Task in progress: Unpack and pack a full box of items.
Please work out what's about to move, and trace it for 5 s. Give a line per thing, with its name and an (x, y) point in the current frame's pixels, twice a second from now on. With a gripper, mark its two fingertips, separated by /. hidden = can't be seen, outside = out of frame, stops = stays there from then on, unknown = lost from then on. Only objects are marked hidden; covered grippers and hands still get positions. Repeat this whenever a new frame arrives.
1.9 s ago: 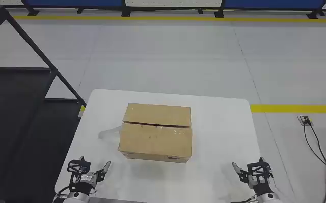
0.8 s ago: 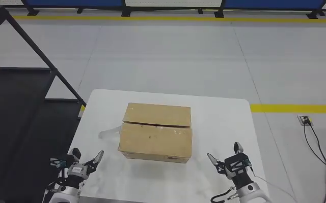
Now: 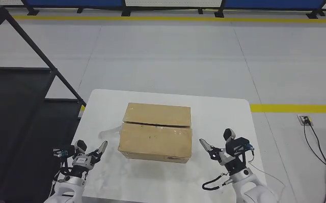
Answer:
robot's left gripper: (79, 142)/(108, 142) (80, 141)/(107, 141) (77, 140)/(99, 137) (80, 140)/(101, 136) (88, 136)/(107, 132) (87, 134)/(105, 130) (88, 134)/(107, 129) (88, 134)/(106, 128) (83, 131)/(99, 122) (92, 131)/(109, 125) (96, 134)/(114, 132)
robot's right gripper: (198, 141)/(228, 129) (192, 144)/(220, 129) (185, 141)/(209, 124) (186, 135)/(208, 121) (187, 133)/(197, 123) (185, 130)/(194, 122) (185, 136)/(191, 127) (189, 140)/(188, 128) (186, 153)/(183, 136) (178, 170)/(177, 148) (175, 177)/(174, 154)

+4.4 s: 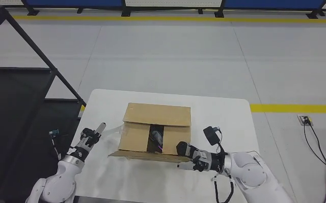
cardboard box: (155, 133) (155, 136) (155, 139) (155, 141) stops
robot's left gripper: (89, 131)/(105, 124) (96, 133)/(114, 131) (96, 134)/(114, 132) (97, 135)/(115, 134) (96, 134)/(114, 132) (98, 134)/(115, 133) (98, 135)/(117, 133) (100, 135)/(117, 136) (100, 138)/(117, 142) (101, 139)/(117, 144) (101, 141)/(117, 147)
robot's right gripper: (179, 167)/(178, 146) (175, 177)/(174, 154) (175, 175)/(174, 153) (171, 185)/(169, 162) (166, 195)/(167, 171) (162, 195)/(167, 172) (162, 196)/(165, 174) (172, 181)/(166, 157) (182, 150)/(177, 134) (182, 139)/(177, 130) (183, 123)/(183, 120)

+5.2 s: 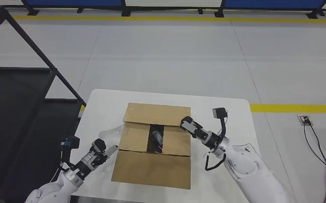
cardboard box: (155, 142) (155, 142) (155, 142) (155, 142) (155, 138) (155, 136) (155, 136) (155, 139) (152, 143) stops
robot's left gripper: (101, 141)/(117, 147) (102, 142)/(118, 149) (106, 143)/(123, 151) (105, 142)/(122, 150) (104, 143)/(121, 151) (105, 143)/(122, 151) (105, 143)/(122, 151) (105, 143)/(122, 151) (105, 143)/(122, 151) (101, 142)/(118, 145) (110, 145)/(128, 152)
robot's right gripper: (183, 123)/(183, 120) (185, 117)/(184, 122) (196, 119)/(194, 128) (191, 104)/(188, 114) (191, 87)/(184, 96) (186, 89)/(180, 98) (176, 74)/(180, 89) (171, 79)/(177, 97) (167, 85)/(173, 102) (165, 87)/(171, 103) (168, 84)/(172, 100)

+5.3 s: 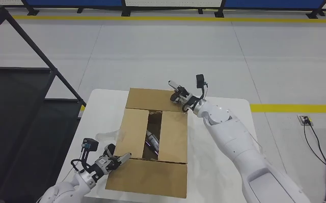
robot's left gripper: (113, 146)/(131, 154) (108, 143)/(126, 149) (103, 142)/(120, 147) (106, 143)/(124, 151) (110, 147)/(128, 159) (109, 145)/(128, 154) (100, 142)/(118, 146) (90, 144)/(108, 145) (85, 144)/(103, 143) (81, 145)/(99, 141) (82, 148)/(102, 141)
robot's right gripper: (169, 81)/(173, 96) (149, 98)/(158, 108) (139, 114)/(153, 121) (137, 110)/(148, 120) (134, 98)/(140, 111) (124, 96)/(129, 110) (122, 99)/(127, 113) (127, 99)/(131, 113) (130, 98)/(134, 112) stops

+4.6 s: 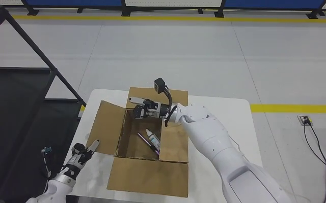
robot's left gripper: (80, 146)/(99, 140) (83, 149)/(103, 142) (84, 150)/(105, 143) (75, 139)/(97, 135) (89, 132)/(111, 138) (134, 134)/(156, 141) (140, 137)/(161, 143) (156, 143)/(176, 146) (166, 142)/(184, 145) (182, 136)/(205, 145) (194, 139)/(217, 145)
robot's right gripper: (131, 98)/(134, 112) (132, 98)/(135, 112) (133, 98)/(136, 111) (136, 97)/(138, 109) (152, 95)/(150, 102) (191, 103)/(182, 104) (198, 106)/(190, 107) (214, 109)/(203, 105) (229, 118)/(215, 112) (239, 125)/(222, 116) (268, 135)/(245, 119)

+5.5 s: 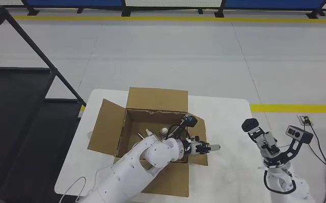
small bottle with silver cap: (165, 133) (165, 133) hidden (165, 133) (165, 133) (165, 133) (164, 133) (164, 133) (164, 133) (164, 125) (214, 118)
robot's left gripper: (197, 141)/(221, 148) (197, 140)/(221, 147) (181, 126)/(203, 130) (134, 120)/(148, 119) (115, 125)/(123, 121) (108, 126)/(113, 118) (95, 125)/(95, 117) stops
robot's right gripper: (269, 134)/(246, 120) (270, 136)/(245, 120) (263, 131)/(239, 116) (214, 115)/(207, 110) (190, 116)/(189, 111) (157, 140)/(173, 122) (151, 140)/(172, 123) (155, 138)/(172, 126) (158, 133)/(165, 128) (158, 126)/(166, 121) (208, 115)/(218, 113)

